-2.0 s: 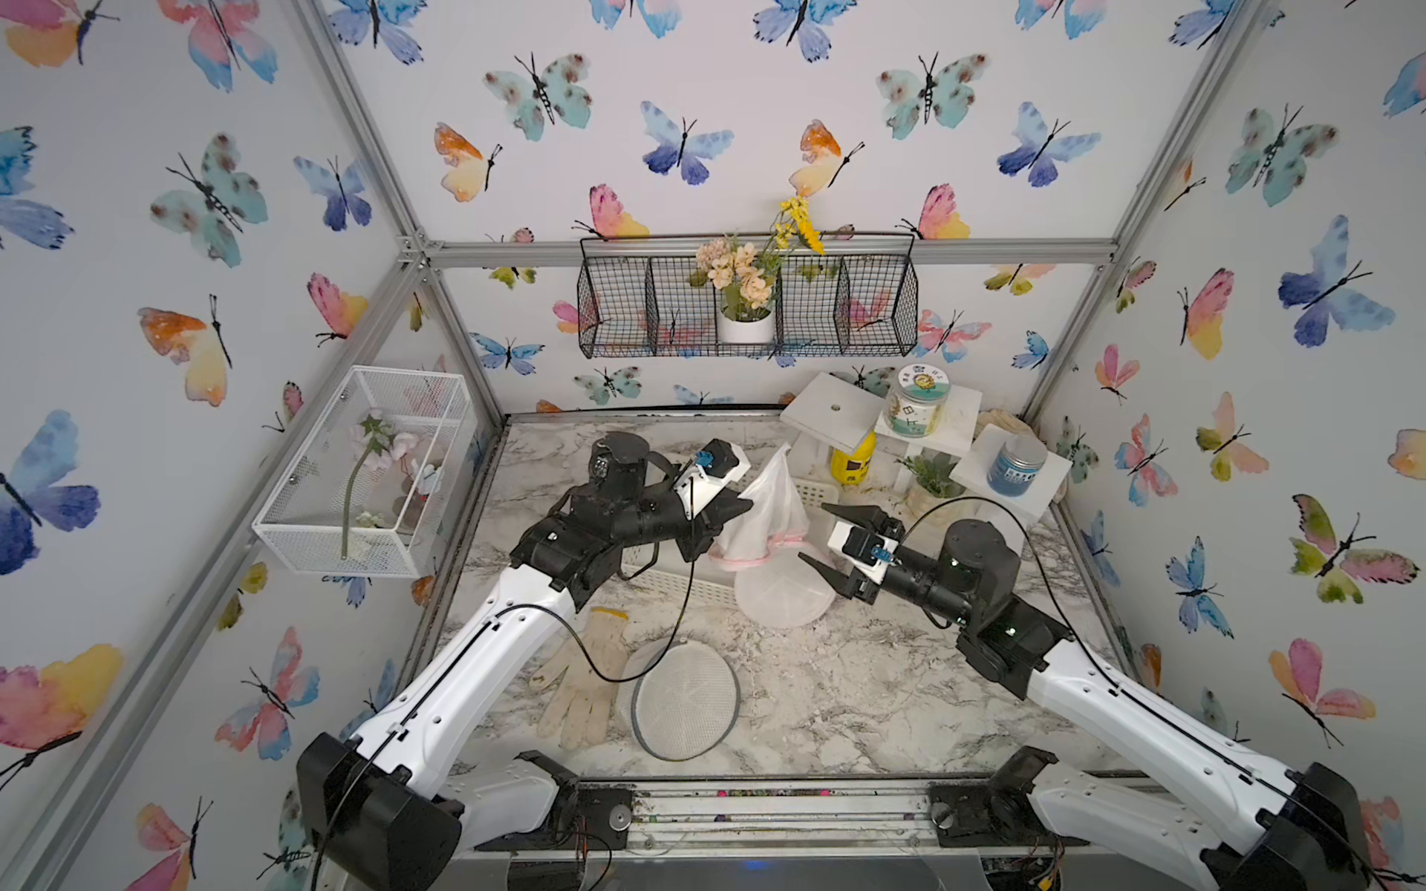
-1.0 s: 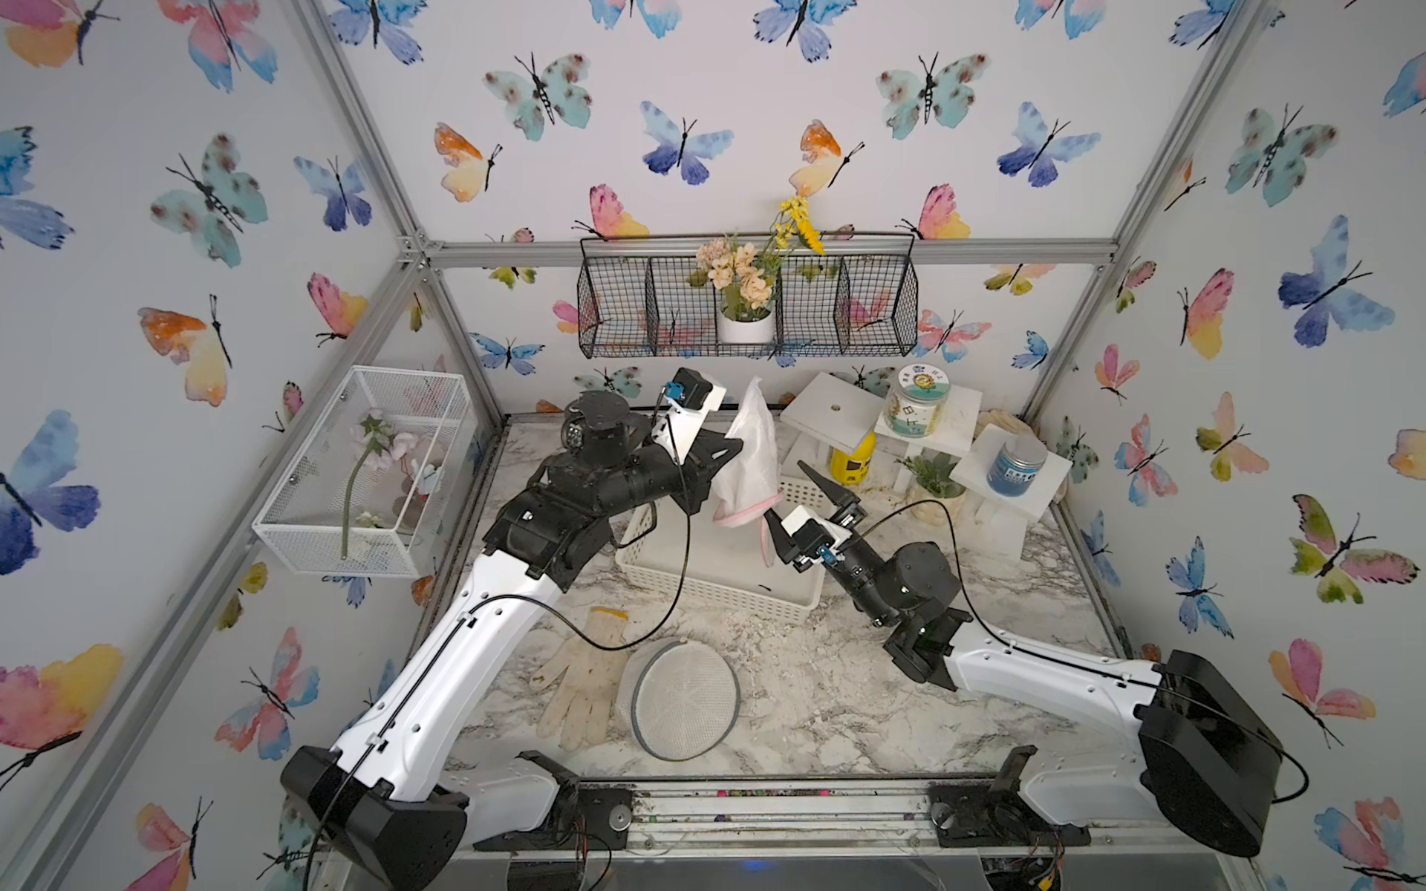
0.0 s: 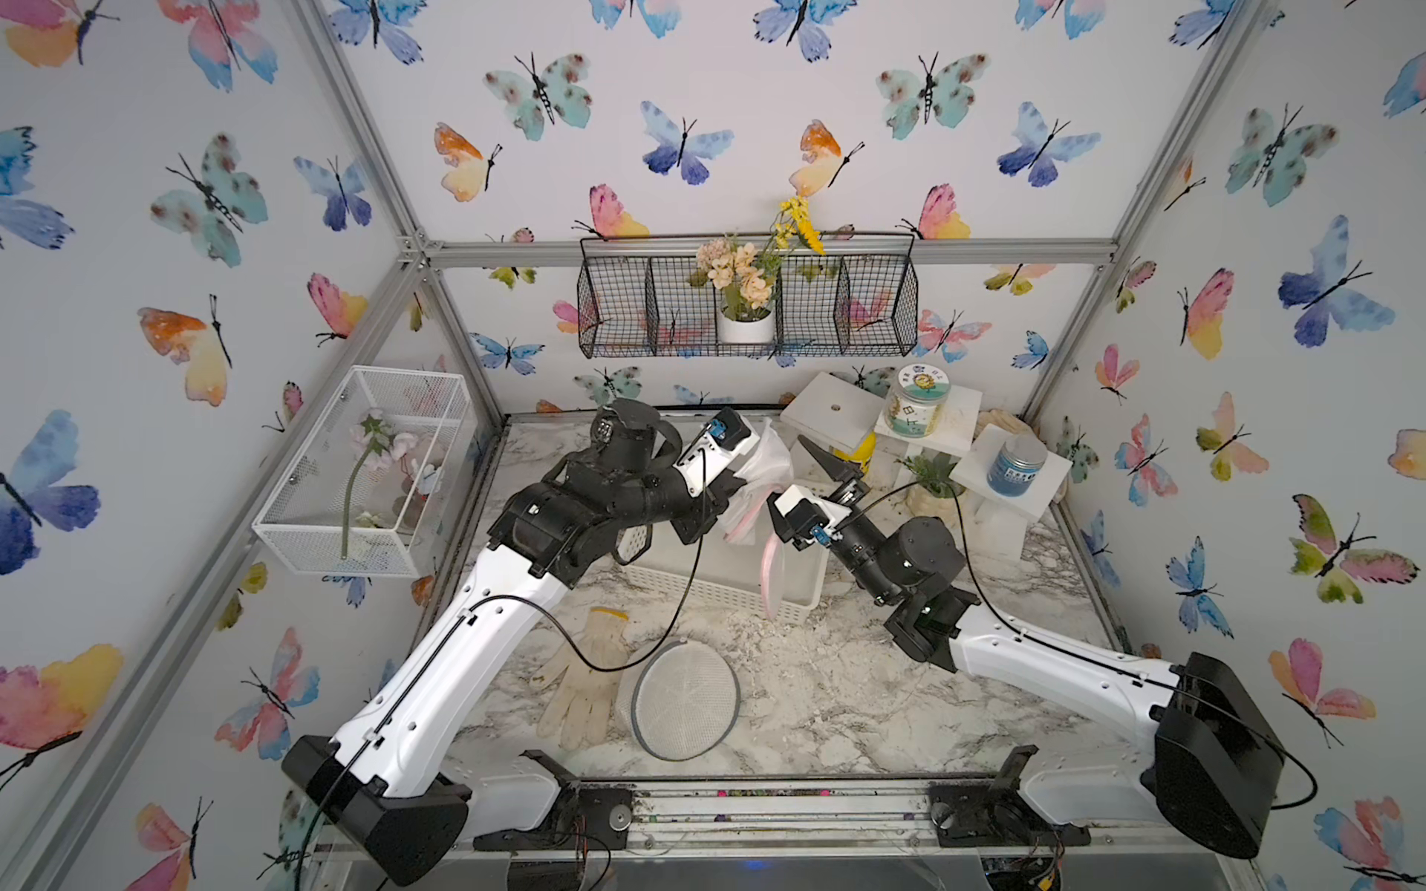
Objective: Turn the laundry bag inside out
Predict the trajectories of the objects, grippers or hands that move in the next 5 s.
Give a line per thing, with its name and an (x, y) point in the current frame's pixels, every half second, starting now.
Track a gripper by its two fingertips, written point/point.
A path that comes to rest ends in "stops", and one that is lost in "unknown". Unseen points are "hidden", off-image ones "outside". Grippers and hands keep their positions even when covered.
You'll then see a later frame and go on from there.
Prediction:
white mesh laundry bag with pink trim: (760, 503) (756, 531) (763, 555) (767, 559) (772, 560) (778, 544) (780, 506) (793, 525) (805, 545) (819, 560) (815, 563)
robot's left gripper: (739, 480)/(740, 482) (727, 520)/(728, 522) (725, 543)/(725, 545) (723, 549)/(723, 551) (740, 521)/(744, 546) (705, 472)/(731, 519) (726, 504)/(755, 545) (744, 492)/(752, 502) (762, 469)/(763, 471) (787, 469)/(788, 470) (745, 479)/(756, 495)
robot's right gripper: (759, 474)/(798, 436) (746, 495)/(766, 451) (744, 526)/(750, 492) (742, 532)/(744, 515) (745, 536)/(745, 532) (783, 519)/(785, 516) (791, 483)/(793, 481) (796, 494)/(798, 492) (804, 498)/(806, 496) (817, 535)/(818, 532) (820, 551)/(821, 548)

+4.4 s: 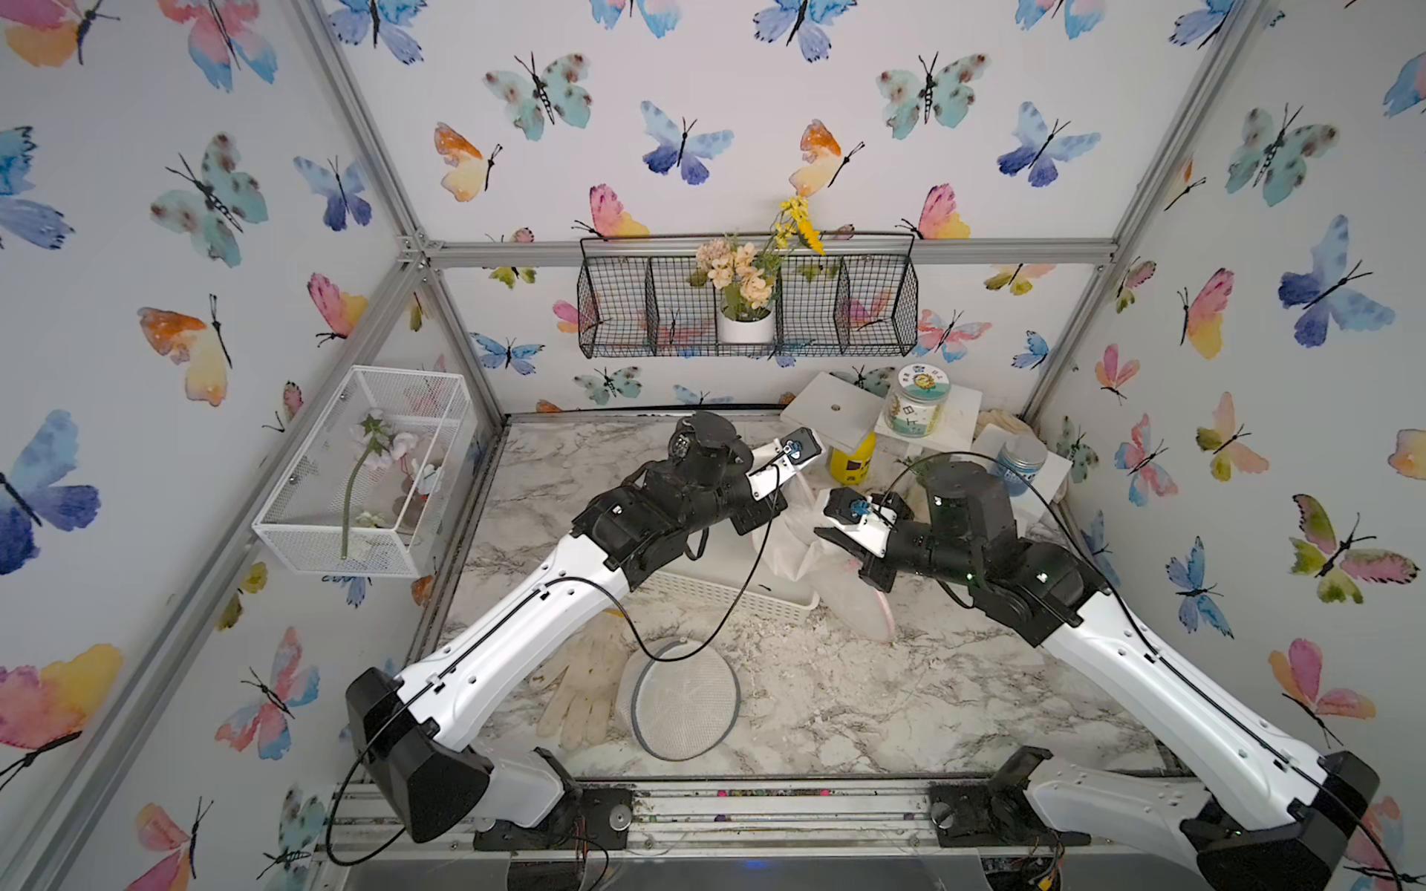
white mesh laundry bag with pink trim: (820, 559) (815, 563) (811, 567) (807, 541) (803, 557) (804, 568) (809, 572) (804, 570) (781, 566) (778, 541) (773, 526)
robot's left gripper: (783, 463)/(784, 465) (755, 482)/(764, 496) (722, 485)/(734, 501) (686, 469)/(709, 489) (752, 479)/(767, 521) (753, 487)/(760, 530) (756, 504)/(757, 541) (755, 540)/(755, 545) (741, 538)/(741, 540) (742, 525)/(743, 528) (743, 518)/(743, 521)
robot's right gripper: (814, 531)/(815, 528) (822, 548)/(823, 545) (813, 558)/(814, 555) (812, 523)/(814, 521) (788, 530)/(789, 527) (784, 544)/(785, 542) (785, 552)/(785, 549) (785, 548)/(786, 541) (804, 554)/(827, 515) (781, 552)/(805, 521) (781, 528)/(790, 521)

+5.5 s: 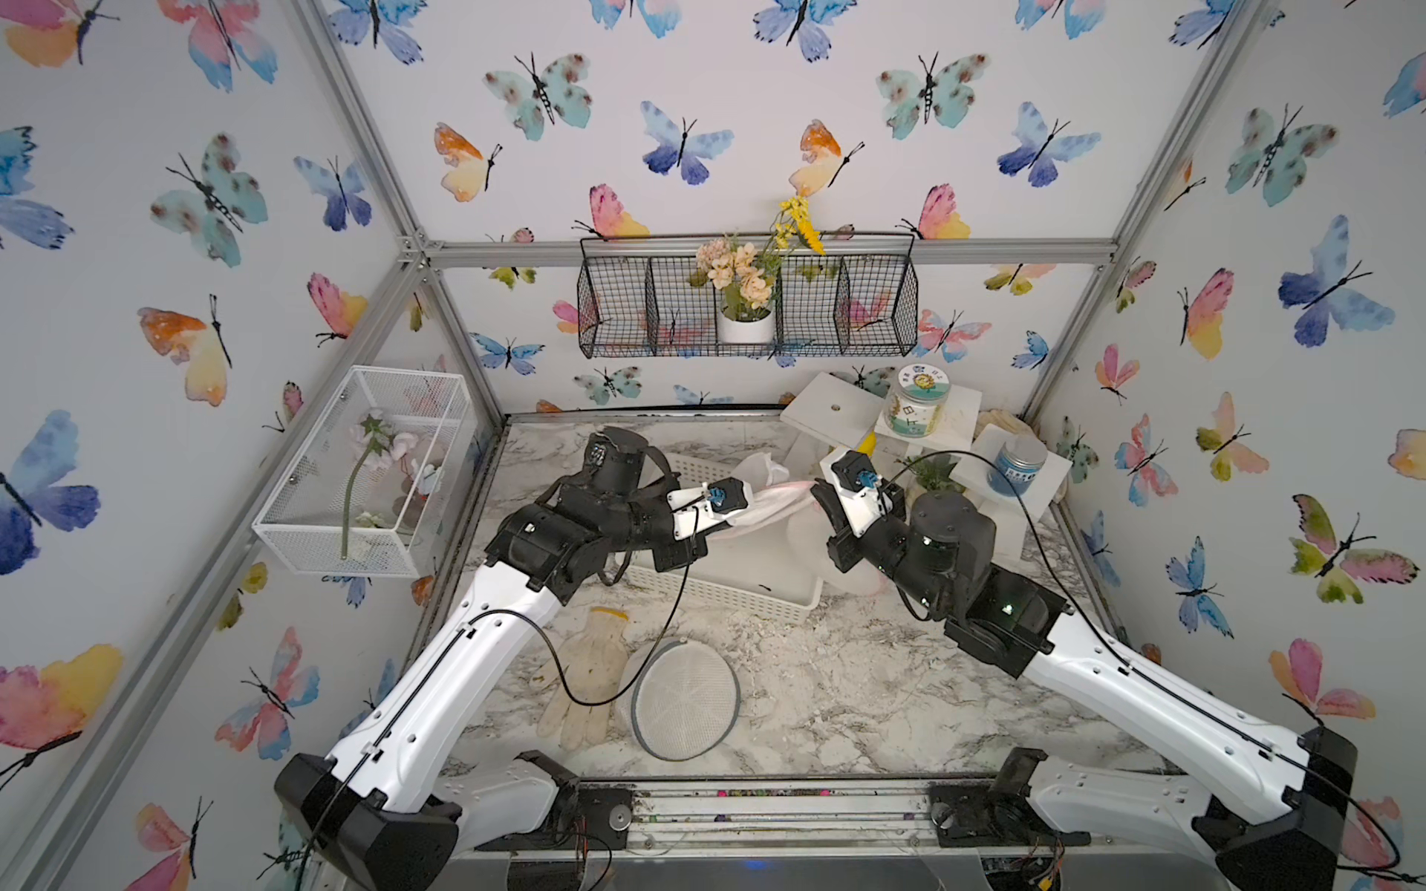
white mesh laundry bag with pink trim: (793, 519) (775, 523) (761, 538) (757, 505) (783, 530) (787, 530) (784, 528) (774, 533) (779, 545) (785, 557) (786, 564)
robot's left gripper: (731, 520)/(732, 522) (739, 550)/(739, 553) (744, 555)/(744, 558) (754, 526)/(754, 528) (770, 533)/(771, 535) (775, 531)/(775, 533) (773, 539)/(773, 541) (770, 550)/(771, 553) (775, 564)/(775, 566) stops
robot's right gripper: (813, 481)/(813, 481) (788, 467)/(788, 467) (769, 497)/(778, 477) (841, 461)/(868, 441) (826, 497)/(841, 465) (820, 488)/(822, 481) (826, 462)/(826, 462) (796, 477)/(797, 473) (818, 520)/(832, 485) (853, 537)/(867, 507) (825, 553)/(828, 523)

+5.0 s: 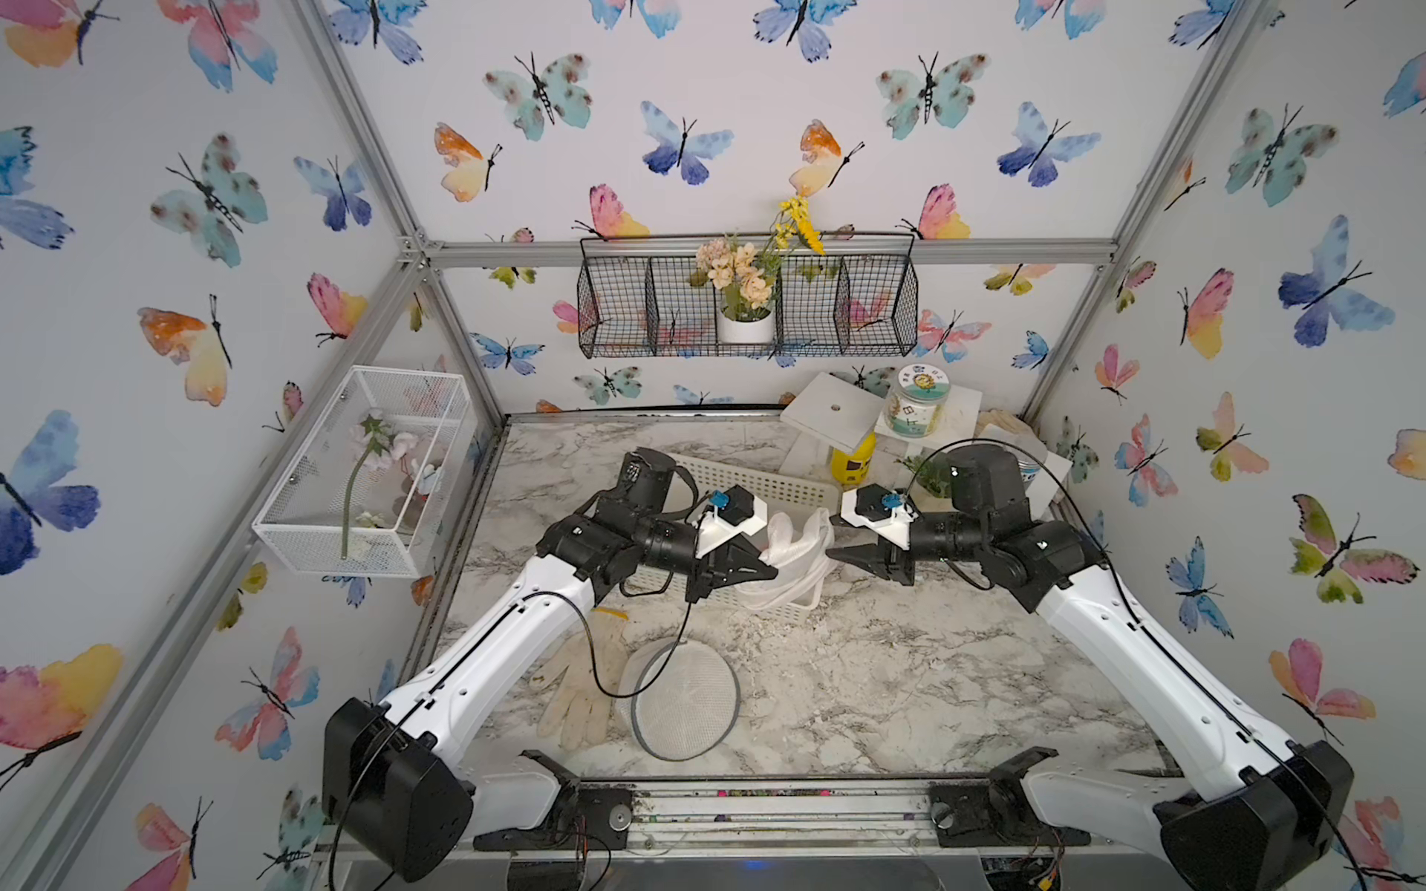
robot's left gripper: (776, 569)/(776, 571) (775, 573)/(775, 575) (776, 573)/(776, 576) (775, 563)/(775, 565) (776, 564)/(776, 566) (773, 521)/(783, 574) (777, 527)/(788, 554) (776, 537)/(781, 550) (778, 542)/(778, 544) (779, 534)/(780, 535) (757, 515)/(771, 534)
robot's right gripper: (825, 552)/(829, 522) (817, 557)/(818, 530) (813, 567)/(813, 543) (815, 573)/(814, 560) (812, 567)/(812, 564) stops

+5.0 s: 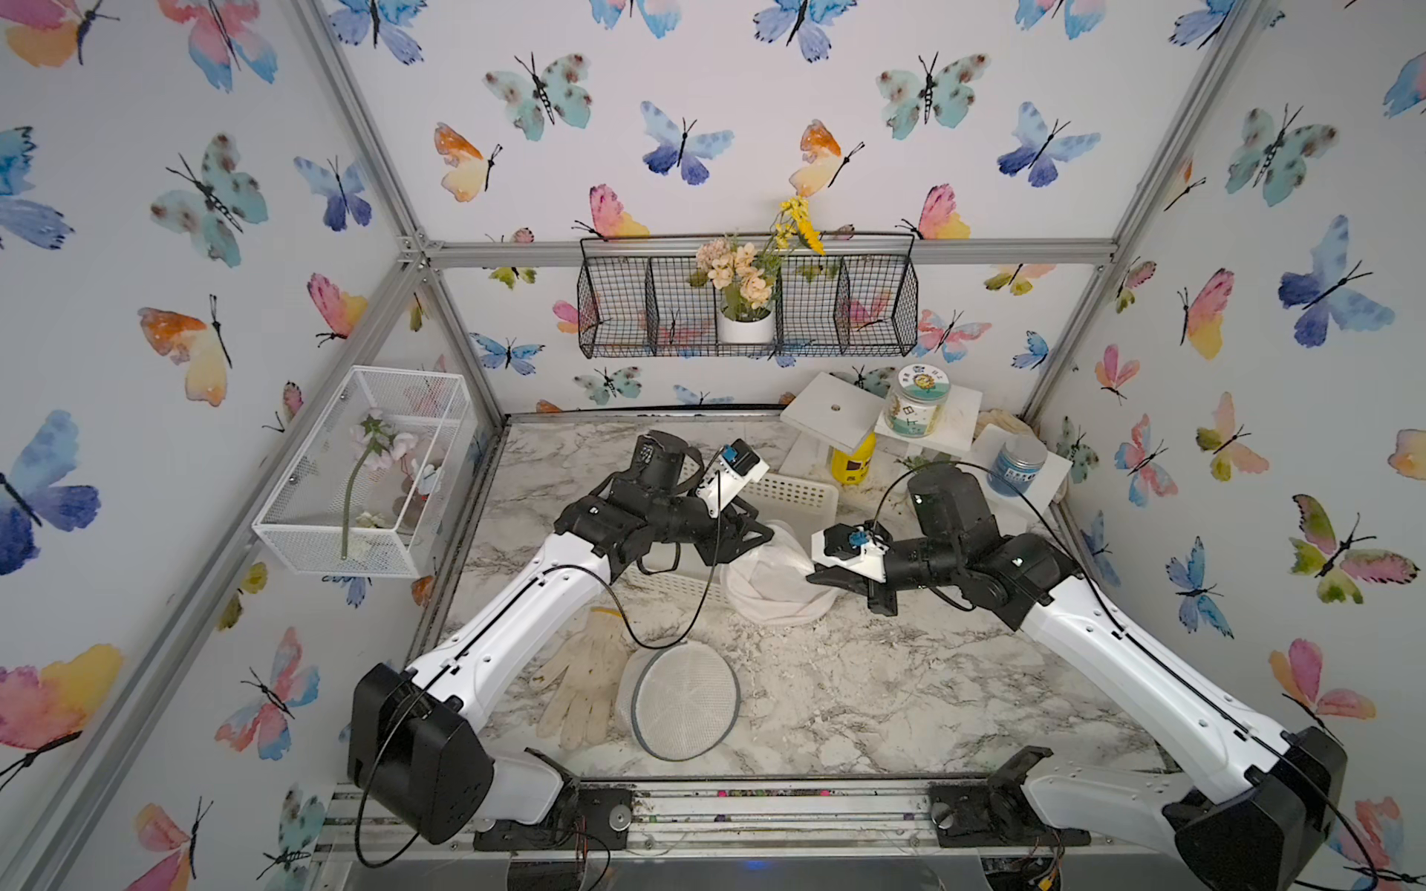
white mesh laundry bag with pink trim: (778, 575) (774, 560) (771, 550) (776, 546) (782, 544) (784, 519) (787, 494) (788, 472) (787, 460) (785, 451) (782, 448)
robot's left gripper: (756, 514)/(770, 534) (708, 472)/(739, 507) (716, 516)/(738, 543) (734, 493)/(735, 494) (736, 490)/(749, 502) (712, 509)/(735, 529) (662, 470)/(702, 498) (665, 467)/(706, 504) (694, 446)/(733, 485) (707, 447)/(721, 461) (716, 449)/(721, 454)
robot's right gripper: (806, 574)/(806, 572) (801, 557)/(801, 555) (801, 548)/(801, 546) (801, 547)/(801, 546) (804, 550)/(805, 548) (813, 519)/(814, 518) (812, 478)/(812, 478) (825, 434)/(826, 434) (832, 413)/(833, 413) stops

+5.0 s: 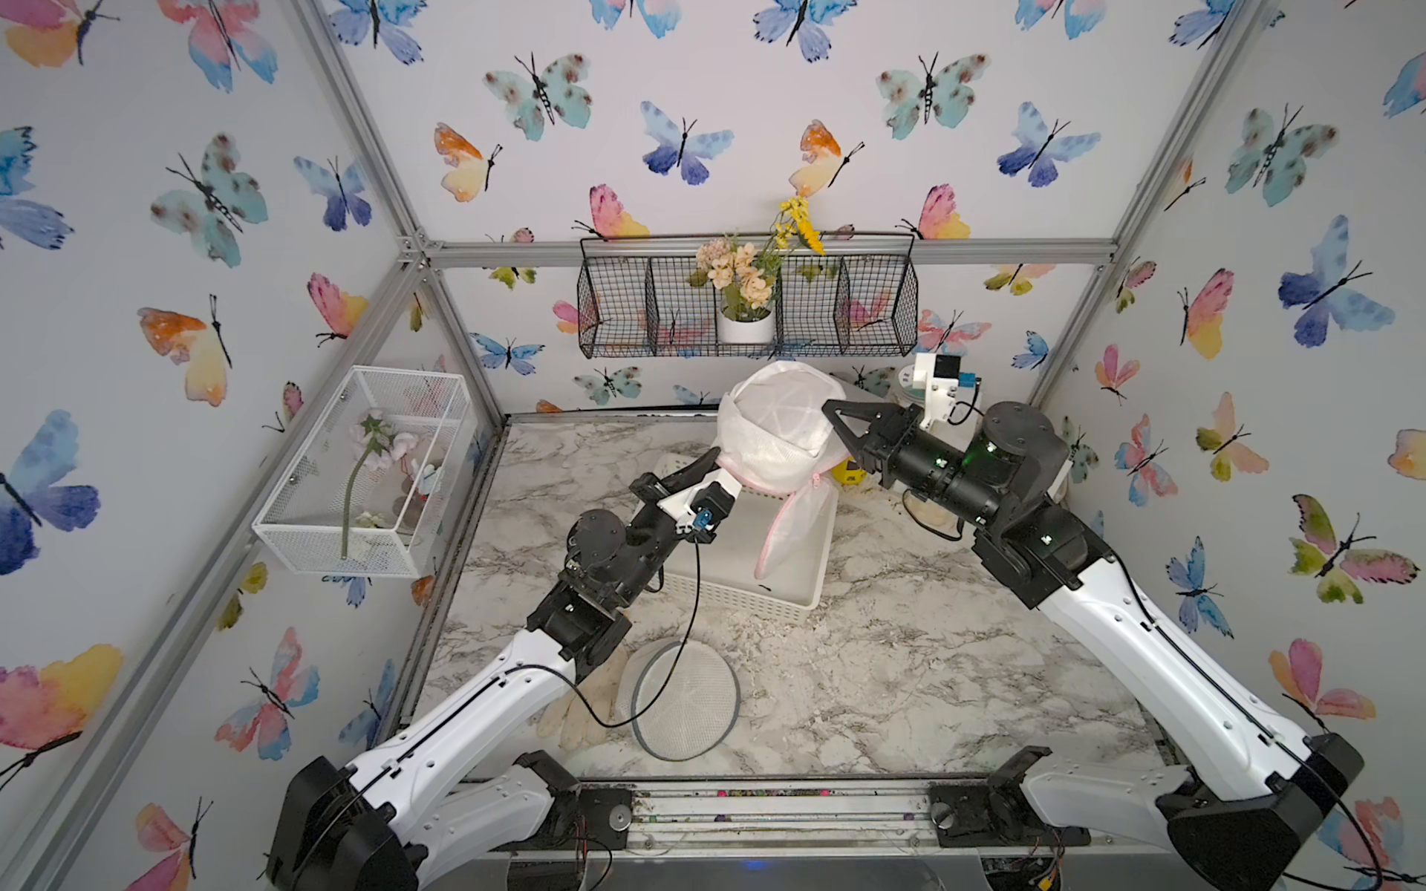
robot's left gripper: (716, 449)/(721, 454) (713, 471)/(714, 472) (757, 505)/(758, 507) (744, 488)/(762, 511) (744, 468)/(771, 505) (780, 432)/(803, 469) (782, 420)/(784, 423) (754, 408)/(755, 409) (750, 418)/(751, 419) (754, 407)/(755, 409) (753, 404)/(755, 406)
robot's right gripper: (825, 407)/(825, 408) (830, 390)/(830, 391) (810, 373)/(810, 374) (819, 394)/(819, 395) (827, 408)/(827, 409) (825, 410)/(825, 411) (825, 412)/(825, 414) (852, 401)/(874, 410) (817, 467)/(841, 443) (806, 476)/(806, 476) (807, 480)/(834, 460)

